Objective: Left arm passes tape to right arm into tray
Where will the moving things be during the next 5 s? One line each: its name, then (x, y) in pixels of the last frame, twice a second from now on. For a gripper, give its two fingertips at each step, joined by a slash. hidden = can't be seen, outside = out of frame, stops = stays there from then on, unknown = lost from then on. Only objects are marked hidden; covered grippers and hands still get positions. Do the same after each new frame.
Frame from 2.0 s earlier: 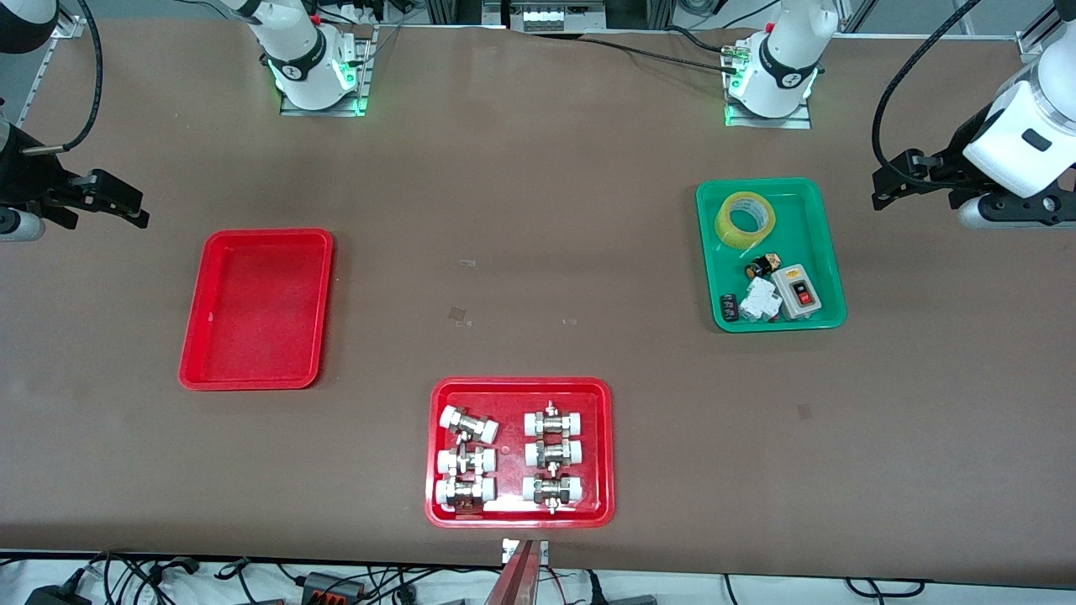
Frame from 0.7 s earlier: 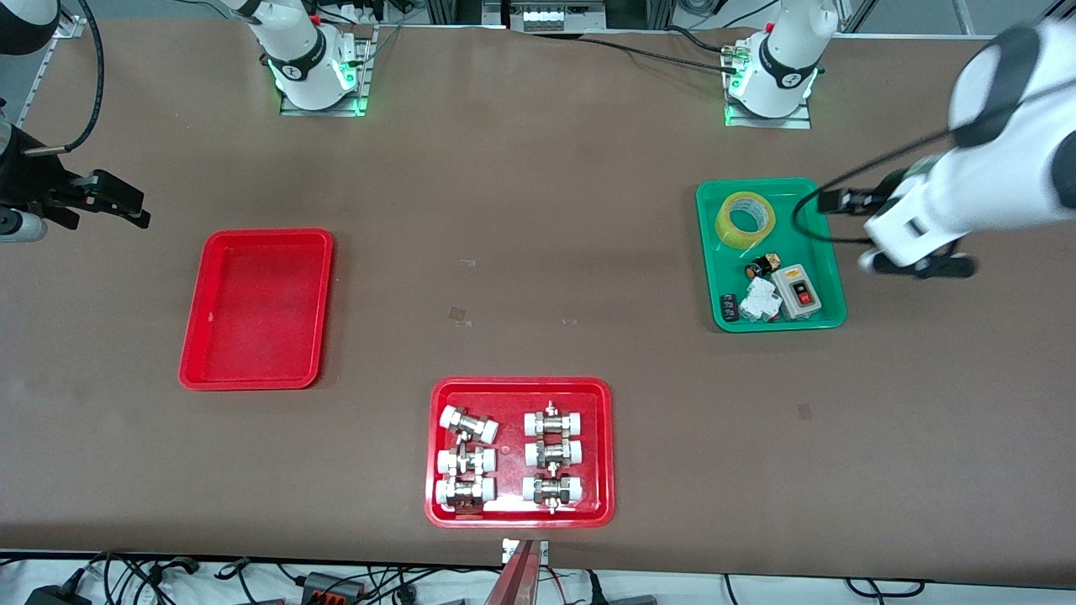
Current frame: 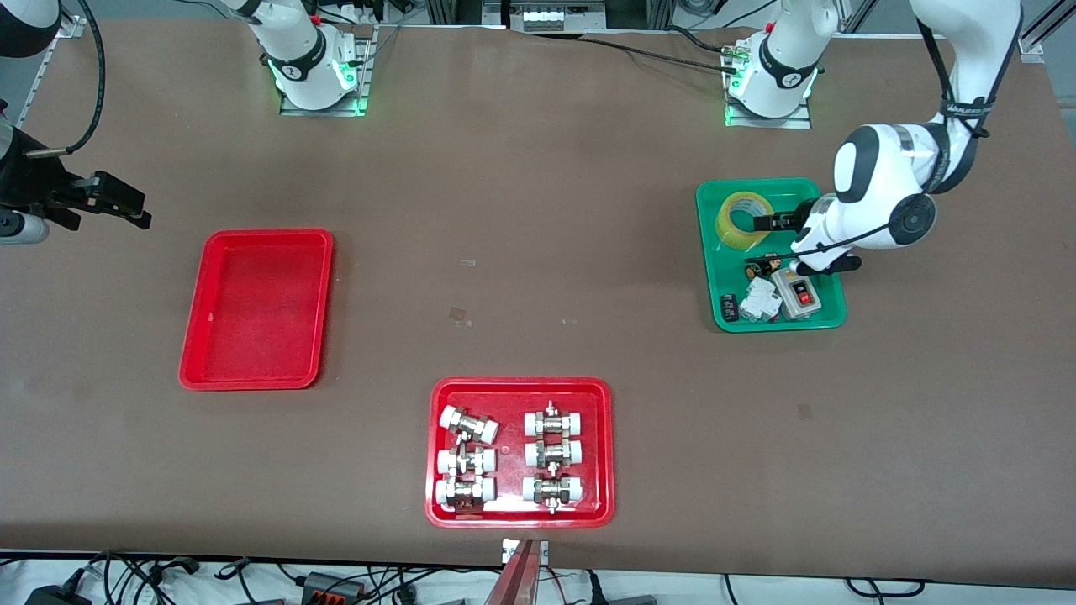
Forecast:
yellow tape roll: (745, 220) (745, 221) (751, 224) (757, 228) (686, 215) (561, 177) (483, 220) (476, 229) stops
robot's left gripper: (757, 223)/(797, 219) (750, 216)/(782, 211) (765, 215)/(774, 214) (776, 224)/(785, 224) (710, 214)/(720, 216) (581, 176)/(591, 181) (503, 218)/(512, 217) stops
robot's right gripper: (82, 223)/(147, 222) (82, 223)/(147, 222) (82, 223)/(147, 223) (93, 222)/(157, 220) (137, 233)/(199, 228) (186, 245)/(243, 234) (313, 234)/(355, 209) (402, 219)/(449, 186) (429, 236)/(476, 207) (434, 239)/(480, 211) (437, 241)/(481, 215)

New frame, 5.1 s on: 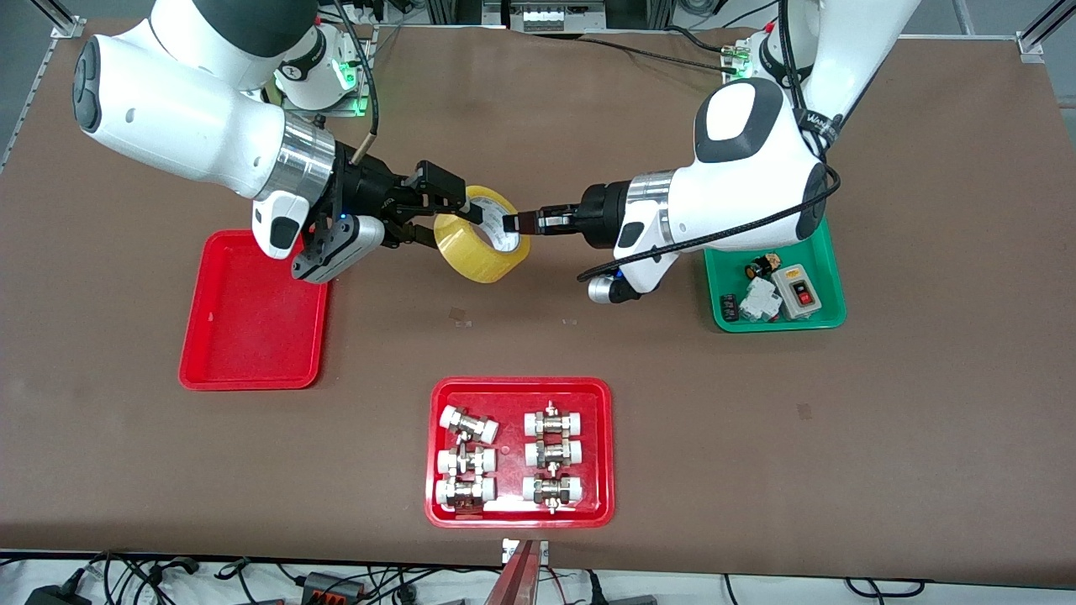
yellow tape roll: (482, 234) (482, 234) (479, 240) (445, 270) (322, 331) (261, 317) (260, 298) (264, 297) (263, 295) (256, 293) (254, 298)
robot's left gripper: (504, 224)/(513, 223) (504, 225)/(514, 224) (511, 226)/(531, 223) (654, 208)/(696, 213) (768, 195)/(823, 215) (783, 184)/(845, 205) (790, 167)/(855, 183) (826, 169)/(894, 188) (849, 190)/(916, 206) (874, 199)/(944, 213) (885, 209)/(956, 218)
robot's right gripper: (440, 241)/(480, 216) (451, 239)/(477, 222) (451, 241)/(477, 225) (420, 280)/(444, 268) (289, 327)/(303, 331) (235, 314)/(244, 318) (237, 294)/(245, 297) (247, 294)/(255, 297) (242, 294)/(254, 299) (236, 296)/(253, 298) (179, 303)/(214, 302)

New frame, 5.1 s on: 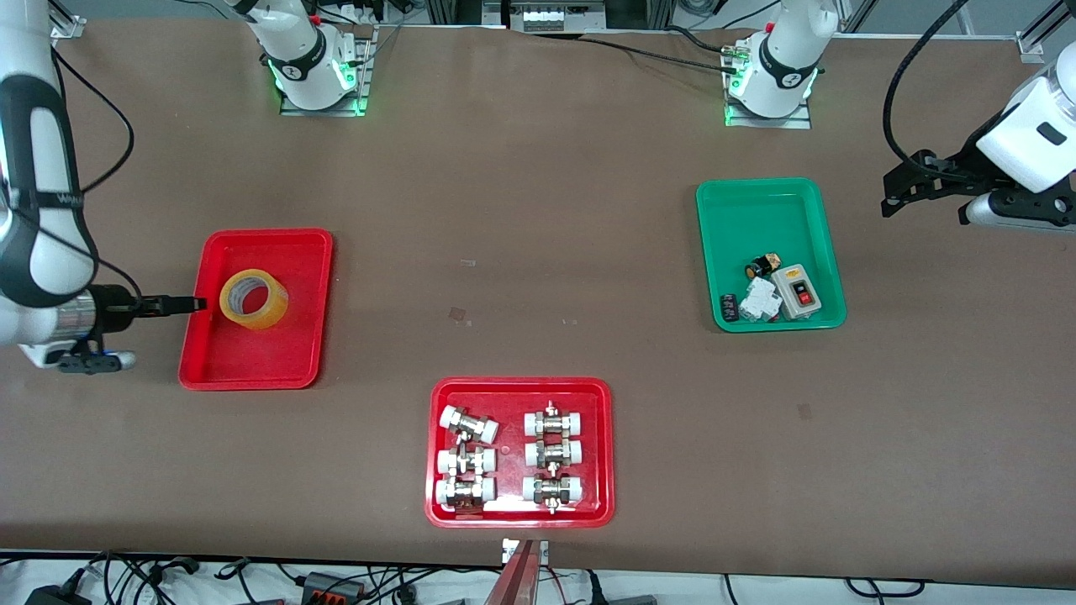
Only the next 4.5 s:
robot's right gripper: (167, 303)/(205, 302) (102, 290)/(162, 289) (57, 264)/(124, 262) (65, 272)/(133, 272) (73, 246)/(139, 247) (88, 230)/(151, 231) stops

